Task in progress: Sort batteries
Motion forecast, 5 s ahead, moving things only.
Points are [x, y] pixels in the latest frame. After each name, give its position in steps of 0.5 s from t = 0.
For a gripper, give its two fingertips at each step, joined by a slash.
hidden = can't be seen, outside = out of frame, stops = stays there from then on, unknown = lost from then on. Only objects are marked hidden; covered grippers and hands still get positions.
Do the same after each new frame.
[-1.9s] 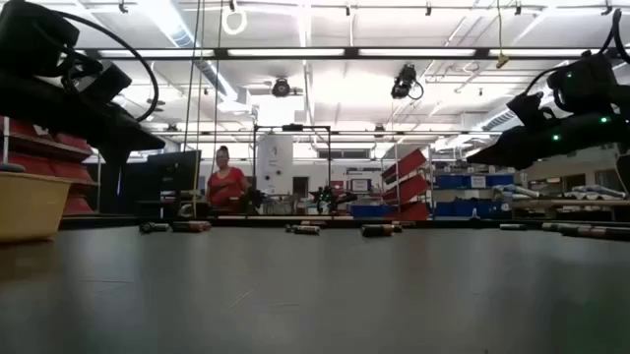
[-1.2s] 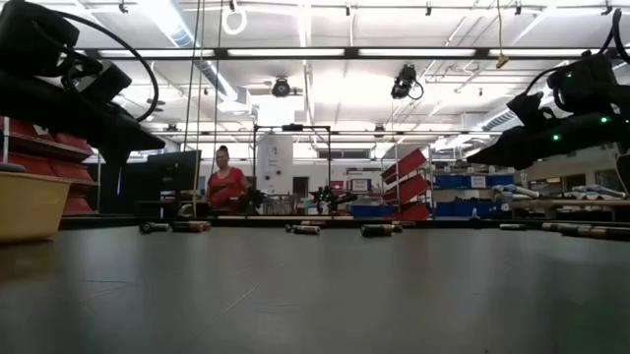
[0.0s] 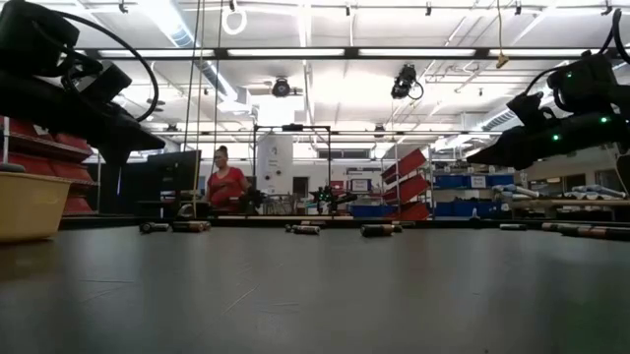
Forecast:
robot's left gripper: [164, 145]/[165, 146] [164, 146]/[165, 146] [164, 146]/[165, 146] [164, 146]/[165, 146] [164, 145]/[165, 146] [164, 145]/[165, 146] [164, 146]/[165, 146] [165, 145]/[166, 146] [170, 146]/[170, 146] [176, 140]/[177, 139] [182, 102]/[182, 101]
robot's right gripper: [467, 160]/[467, 160] [467, 160]/[467, 160] [467, 160]/[467, 160] [467, 160]/[467, 160] [467, 160]/[467, 160] [467, 160]/[467, 160] [467, 160]/[467, 160] [467, 160]/[467, 160] [467, 160]/[467, 160] [460, 133]/[460, 133] [447, 72]/[447, 72]

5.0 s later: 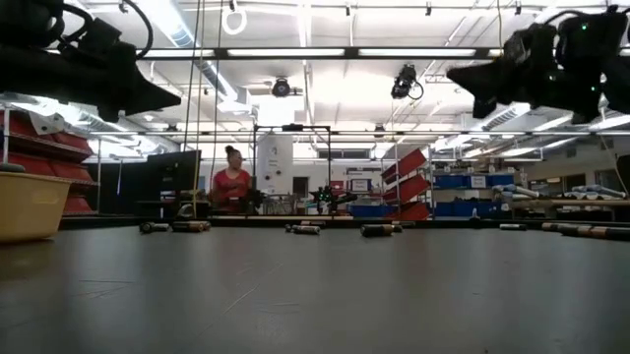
silver and black battery: [395, 229] [395, 229] [395, 229] [395, 229] [395, 229] [397, 229] [413, 142] [489, 146] [573, 247] [404, 277] [188, 273]
robot's left gripper: [182, 102]/[182, 101] [179, 100]/[183, 98] [173, 114]/[179, 111] [170, 115]/[177, 113] [171, 118]/[177, 116] [169, 117]/[176, 116] [168, 114]/[175, 112] [174, 110]/[180, 105] [180, 106]/[184, 100] [181, 167]/[173, 160] [122, 219]/[92, 217]
robot's right gripper: [447, 72]/[447, 72] [420, 69]/[418, 77] [398, 114]/[400, 117] [388, 179]/[389, 178] [382, 224]/[383, 223] [396, 238]/[397, 237] [397, 153]/[397, 153] [482, 67]/[482, 67] [554, 93]/[553, 94] [521, 148]/[487, 172] [415, 152]/[399, 173]

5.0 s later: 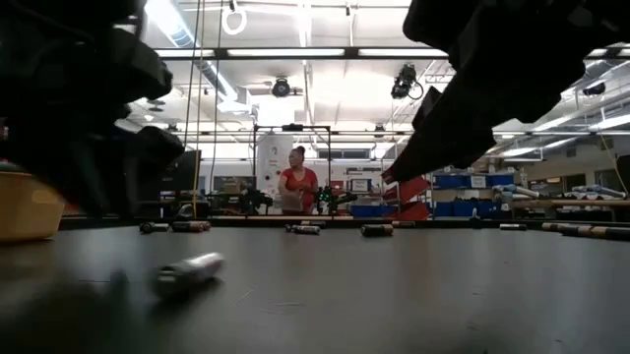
silver and black battery: [188, 273] [35, 268] [1, 261] [2, 261] [10, 267] [7, 274] [122, 255] [241, 212] [326, 136] [339, 91] [340, 77]
robot's left gripper: [122, 219]/[92, 217] [87, 221]/outside [5, 192]/outside [49, 234]/outside [99, 222]/outside [55, 293]/outside [102, 307]/[87, 311] [263, 207]/[258, 210] [332, 123]/[331, 126] [341, 85]/[341, 87] [341, 75]/[341, 78]
robot's right gripper: [415, 152]/[399, 173] [371, 162]/[369, 177] [356, 170]/[362, 185] [337, 153]/[347, 169] [332, 143]/[342, 160] [331, 139]/[340, 156] [331, 134]/[341, 152] [328, 103]/[339, 120] [359, 107]/[375, 123] [349, 90]/[365, 105] [340, 74]/[353, 87]

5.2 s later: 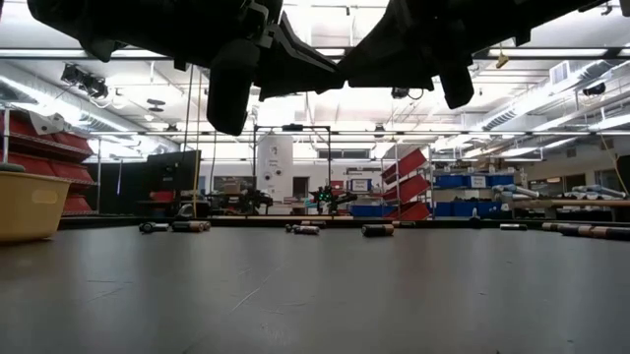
silver and black battery: [340, 76] [362, 78] [385, 80] hidden hidden hidden hidden hidden hidden hidden hidden
robot's left gripper: [341, 74]/[341, 77] [339, 77]/[339, 86] [318, 104]/[320, 125] [317, 140]/[312, 153] [319, 151]/[315, 160] [324, 168]/[323, 172] [327, 145]/[329, 149] [318, 142]/[319, 146] [312, 122]/[315, 123] [326, 50]/[328, 46] [310, 74]/[314, 70]
robot's right gripper: [342, 77]/[349, 84] [343, 82]/[344, 83] [377, 71]/[378, 72] [625, 50]/[624, 52] outside outside [620, 114]/[618, 118] [393, 106]/[400, 106] [387, 121]/[390, 123] [386, 76]/[390, 79] [397, 121]/[395, 127]

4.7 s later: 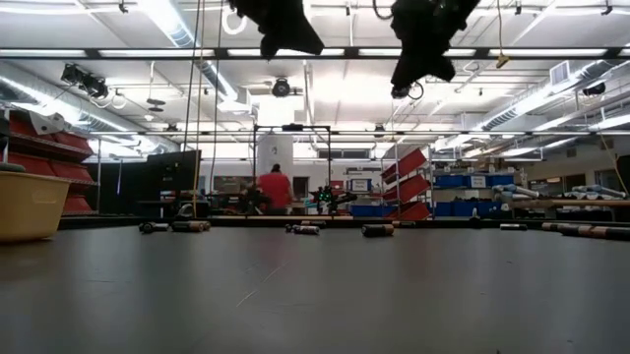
black and copper battery: [377, 231] [377, 231] [377, 231] [377, 231] [375, 231] [372, 216] [363, 154] [355, 80] [352, 23] [350, 1] [350, 2]
robot's left gripper: [319, 54]/[322, 49] [304, 83]/[309, 78] [294, 88]/[301, 83] [284, 78]/[292, 72] [285, 68]/[292, 61] [288, 62]/[295, 55] [297, 43]/[304, 36] [334, 46]/[342, 36] [354, 24]/[360, 12] [354, 13]/outside [358, 5]/outside
robot's right gripper: [393, 85]/[396, 89] [377, 157]/[375, 162] [380, 190]/[371, 191] [382, 219]/[373, 216] [382, 249]/[374, 246] [373, 235]/[373, 234] [359, 167]/[359, 168] [347, 50]/[347, 52] [354, 5]/[354, 8] outside outside

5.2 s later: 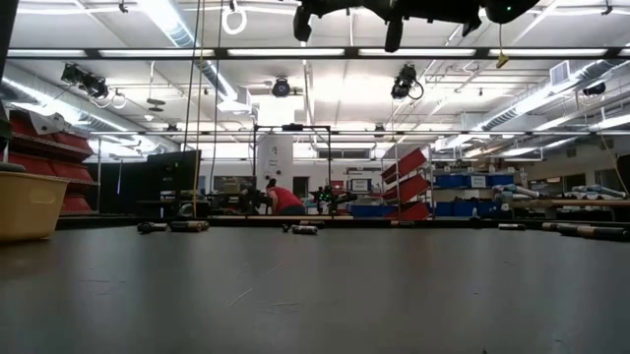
black and copper battery: [350, 2] [342, 6] [304, 13] hidden hidden hidden hidden hidden hidden hidden hidden
robot's left gripper: [359, 4]/outside [353, 11]/[355, 7] [273, 32]/[274, 28] [127, 51]/[128, 47] outside outside [90, 155]/[100, 149] [134, 182]/[156, 179] [129, 219]/[156, 216] [126, 235]/[153, 234] [136, 234]/[141, 234]
robot's right gripper: outside outside/[354, 2] [370, 22]/[370, 39] [365, 28]/[366, 43] [362, 23]/[362, 39] [361, 23]/[361, 40] [361, 24]/[361, 39] [358, 21]/[358, 37] [356, 18]/[356, 34] [358, 23]/[358, 39] [359, 26]/[360, 41]

